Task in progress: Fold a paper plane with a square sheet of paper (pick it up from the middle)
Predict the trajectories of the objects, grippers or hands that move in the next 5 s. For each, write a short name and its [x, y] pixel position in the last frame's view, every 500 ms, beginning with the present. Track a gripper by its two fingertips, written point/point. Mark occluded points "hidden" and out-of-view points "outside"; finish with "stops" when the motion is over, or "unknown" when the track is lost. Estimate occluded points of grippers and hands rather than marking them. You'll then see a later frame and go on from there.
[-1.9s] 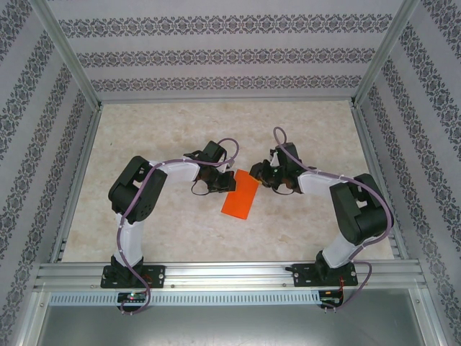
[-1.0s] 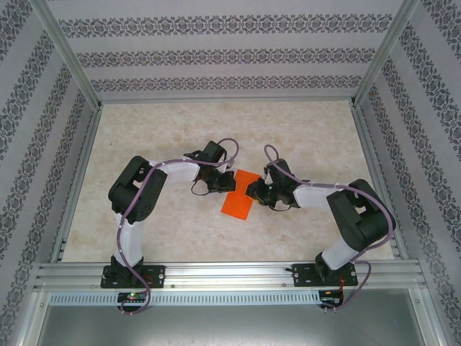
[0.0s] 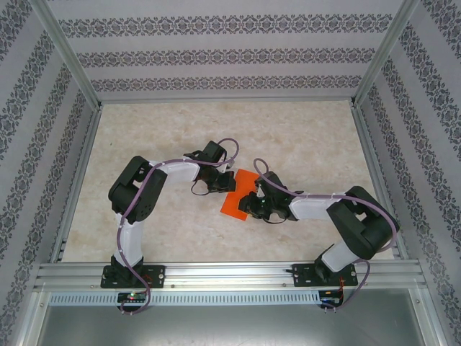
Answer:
orange folded paper sheet: [241, 195] [241, 195] [241, 195] [238, 203] stops
robot's left gripper: [234, 191]/[234, 191] [234, 191]/[234, 191] [234, 191]/[234, 191] [230, 203]/[230, 203] [224, 196]/[225, 196] [218, 193]/[223, 190] [221, 191]/[227, 188] [226, 187]/[232, 184] [223, 189]/[230, 187] [225, 190]/[231, 187] [227, 190]/[233, 188]
robot's right gripper: [238, 209]/[242, 211] [235, 211]/[239, 213] [242, 206]/[248, 209] [260, 184]/[269, 191] [245, 184]/[254, 189] [243, 188]/[253, 193] [242, 187]/[251, 192] stops

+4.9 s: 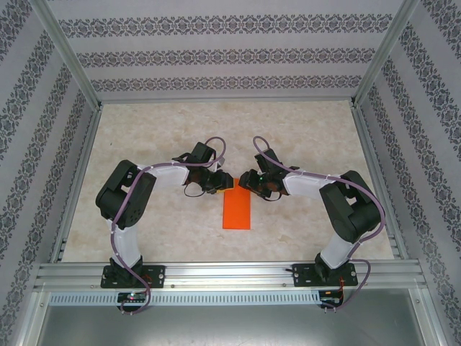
orange folded paper sheet: [237, 204] [237, 199] [236, 194] [237, 193] [238, 194] [238, 194] [238, 194] [238, 193] [230, 174] [225, 183] [224, 190]
robot's left gripper: [227, 190]/[233, 187] [231, 191]/[234, 189] [235, 176]/[236, 176] [234, 180]/[234, 180] [233, 180]/[234, 180] [233, 180]/[234, 180] [233, 180]/[234, 180] [222, 173]/[230, 170] [177, 163]/[193, 156] [177, 169]/[187, 164] [186, 187]/[191, 184]
robot's right gripper: [241, 185]/[249, 190] [243, 178]/[252, 184] [256, 168]/[267, 172] [235, 194]/[251, 187] [221, 217]/[234, 202] [225, 212]/[234, 202] [230, 209]/[234, 205] [235, 205]/[235, 205] [235, 169]/[235, 169] [228, 178]/[228, 178] [214, 194]/[214, 194]

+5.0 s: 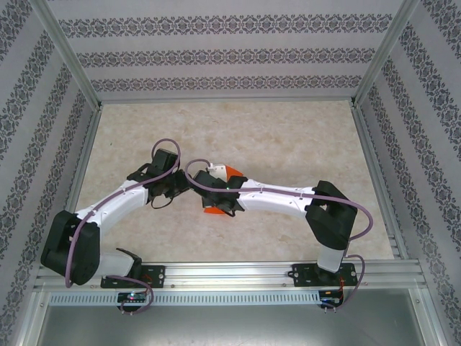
robot's left gripper: [187, 187]/[191, 184] [199, 196]/[200, 195] [206, 200]/[207, 200] [206, 208]/[206, 208] [210, 211]/[210, 210] [211, 210]/[211, 210] [212, 209]/[212, 208] stops
robot's right gripper: [214, 194]/[214, 194] [216, 200]/[216, 200] [216, 203]/[216, 203] [217, 204]/[217, 204] [216, 204]/[216, 204] [220, 205]/[220, 205] [226, 199]/[226, 199] [229, 196]/[230, 196] [231, 199]/[232, 199] [233, 199]/[234, 199] [235, 199]/[236, 199]

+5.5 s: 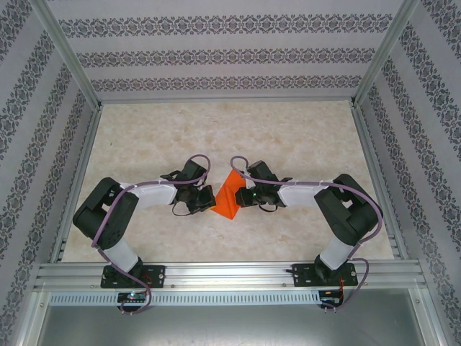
robot's left gripper: [214, 206]/[214, 206] [214, 206]/[214, 206] [214, 206]/[214, 206] [214, 204]/[215, 203] [224, 189]/[225, 188] [229, 191]/[230, 190] [227, 195]/[228, 194] stops
robot's right gripper: [237, 199]/[238, 199] [237, 199]/[238, 199] [236, 197]/[237, 197] [236, 197]/[237, 197] [236, 197]/[237, 197] [236, 197]/[237, 197] [235, 197]/[237, 197] [236, 187]/[242, 187] [226, 200]/[227, 200] [227, 206]/[228, 206] [228, 209]/[229, 209]

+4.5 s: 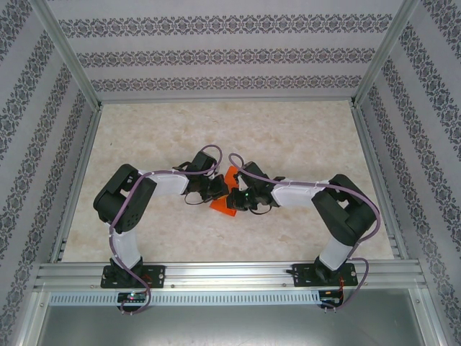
robot's right gripper: [227, 206]/[228, 206] [228, 209]/[229, 209] [228, 206]/[229, 206] [230, 214]/[232, 214] [231, 214]/[233, 215] [232, 215]/[234, 216] [235, 215]/[236, 216] [234, 217]/[235, 217] [235, 218]/[237, 218] [226, 208]/[227, 208] [229, 212]/[231, 213]

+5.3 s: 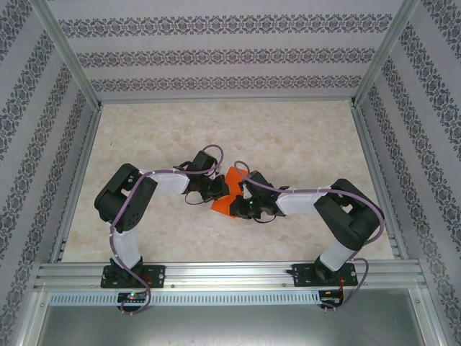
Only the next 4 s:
robot's left gripper: [228, 195]/[228, 195] [228, 195]/[228, 195] [228, 195]/[228, 195] [227, 195]/[230, 194] [228, 194]/[229, 194] [232, 202]/[232, 202] [228, 199]/[228, 199] [221, 191]/[222, 191] [216, 185]/[216, 185]

